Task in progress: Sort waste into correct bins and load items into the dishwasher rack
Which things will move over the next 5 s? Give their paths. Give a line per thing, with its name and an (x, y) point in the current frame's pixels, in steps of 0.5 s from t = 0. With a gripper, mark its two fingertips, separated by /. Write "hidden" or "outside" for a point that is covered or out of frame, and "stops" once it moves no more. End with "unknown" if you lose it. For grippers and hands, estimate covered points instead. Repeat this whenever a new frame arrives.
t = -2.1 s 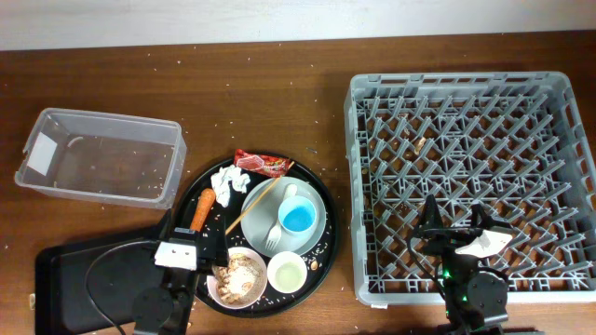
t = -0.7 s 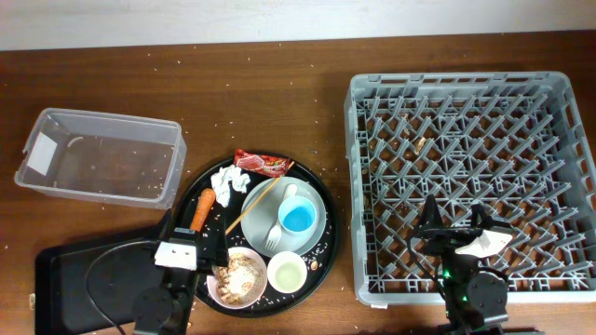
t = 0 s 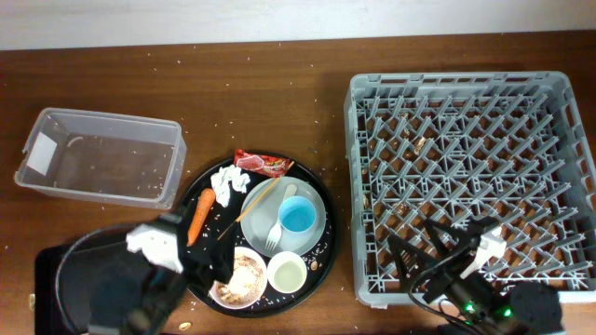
blue cup: (297, 215) (298, 205) (302, 185) (316, 192) (433, 205) hidden hidden hidden hidden (493, 242) (493, 242)
white cup: (287, 272) (287, 272) (287, 272) (287, 272) (287, 272) (287, 272) (287, 272) (304, 215) (309, 197) (314, 193) (315, 194)
left gripper: (194, 200)/(237, 226) (246, 163)/(270, 188) (273, 164)/(282, 176) (291, 172)/(291, 192) (294, 170)/(296, 199) (280, 200)/(289, 229) (270, 242)/(278, 267) (282, 198)/(286, 210) (283, 177)/(286, 187) (289, 173)/(292, 182) (292, 174)/(293, 187)
right gripper: (390, 238)/(426, 221) (385, 205)/(403, 188) (371, 209)/(387, 196) (343, 218)/(370, 186) (425, 232)/(453, 199) (476, 240)/(491, 214) (456, 245)/(458, 221) (430, 242)/(434, 229) (369, 228)/(377, 199) (348, 197)/(342, 167) (344, 200)/(339, 167)

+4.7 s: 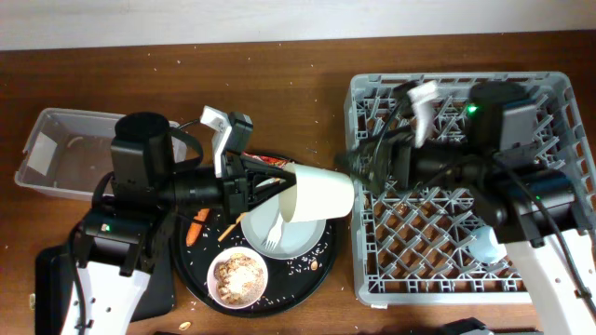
white cup: (317, 193) (315, 195) (447, 174) (536, 210) hidden hidden (546, 224) stops
white plastic fork: (281, 217) (281, 217) (281, 217) (281, 217) (281, 217) (281, 217) (281, 217) hidden (374, 202) stops
wooden chopstick: (256, 201) (256, 201) (256, 201) (256, 201) (256, 201) (256, 201) (256, 201) (256, 201) (256, 201) (288, 186) (342, 162)
red wrapper: (262, 164) (262, 164) (262, 164) (262, 164) (262, 164) (262, 164) (262, 164) (262, 164) (262, 164) (253, 154) (237, 138)
rice and food scraps: (237, 278) (237, 278) (237, 278) (237, 278) (237, 278) (237, 278) (237, 278) (237, 278) (237, 278) (240, 281) (245, 286)
left gripper: (292, 173)/(296, 182) (292, 174)/(291, 189) (287, 161)/(301, 188) (279, 164)/(304, 191) (252, 189)/(260, 208) (226, 194)/(227, 223) (210, 194)/(210, 231) stops
right gripper: (359, 181)/(339, 158) (337, 209)/(339, 172) (454, 196)/(455, 169) (546, 222)/(533, 195) (478, 241)/(473, 212) (355, 223)/(362, 211) (276, 217)/(286, 219) (285, 202)/(294, 204) (315, 185)/(329, 187) (348, 166)/(364, 168) (362, 149)/(373, 151)

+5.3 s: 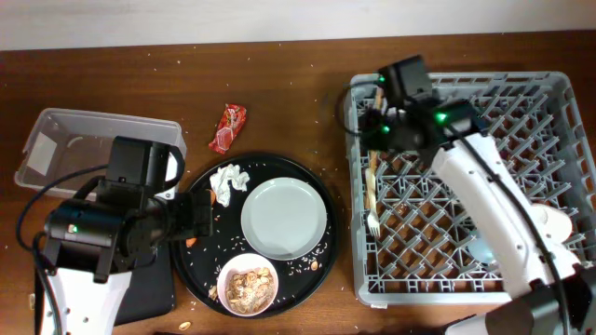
wooden chopstick: (374, 147) (371, 174) stops
grey plate: (283, 218) (285, 220) (346, 187) (442, 142) (455, 155) (460, 158) stops
red wrapper: (228, 128) (228, 128) (228, 128) (228, 128) (228, 128) (228, 128) (228, 128) (228, 128) (226, 127) (179, 161) (163, 172)
crumpled white tissue: (229, 183) (229, 183) (229, 183) (229, 183) (230, 183) (204, 173) (136, 147) (139, 181) stops
left gripper: (210, 194)/(210, 231) (210, 194)/(210, 231) (210, 194)/(210, 231) (210, 194)/(210, 231) (215, 186)/(215, 215) (197, 163)/(203, 174) (133, 134)/(154, 131) (222, 132)/(248, 138) (223, 137)/(235, 140) (209, 181)/(230, 186) (193, 210)/(213, 216)
right gripper: (371, 139)/(379, 140) (339, 191)/(355, 194) (356, 200)/(369, 204) (427, 166)/(440, 170) (456, 204)/(469, 189) (484, 265)/(490, 221) stops

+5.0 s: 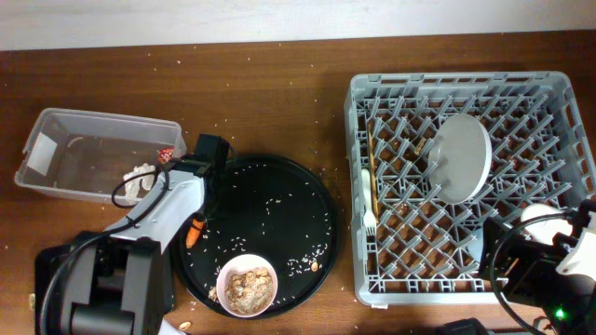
orange carrot: (200, 218) (180, 237) (118, 301) (111, 310) stops
pale pink bowl: (247, 285) (247, 285) (247, 285) (199, 269) (142, 247) (146, 214) (222, 157) (315, 154) (376, 154) stops
rice and food scraps: (249, 289) (249, 289) (249, 289) (198, 277) (139, 265) (139, 273) stops
left gripper: (193, 210)/(213, 216) (203, 222)/(217, 227) (234, 256)/(242, 272) (206, 255)/(209, 268) (144, 231)/(145, 244) (145, 210)/(142, 224) (229, 165)/(224, 174) (306, 145)/(304, 153) (288, 154)/(291, 170) (149, 197)/(158, 233) (148, 200)/(168, 229)
right gripper: (484, 265)/(490, 221) (484, 265)/(490, 221) (484, 265)/(490, 221) (484, 265)/(490, 221) (484, 265)/(490, 221) (484, 265)/(490, 221) (484, 265)/(490, 221) (484, 265)/(490, 221) (483, 265)/(489, 221) (465, 241)/(485, 214) (432, 194)/(478, 200)

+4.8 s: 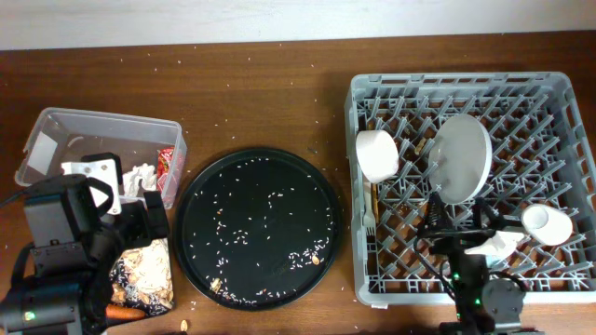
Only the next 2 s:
left gripper: (149, 197)/(158, 233) (146, 204)/(186, 222) (153, 211)/(210, 220) stops
right gripper: (434, 193)/(481, 199) (429, 196)/(474, 203) stops

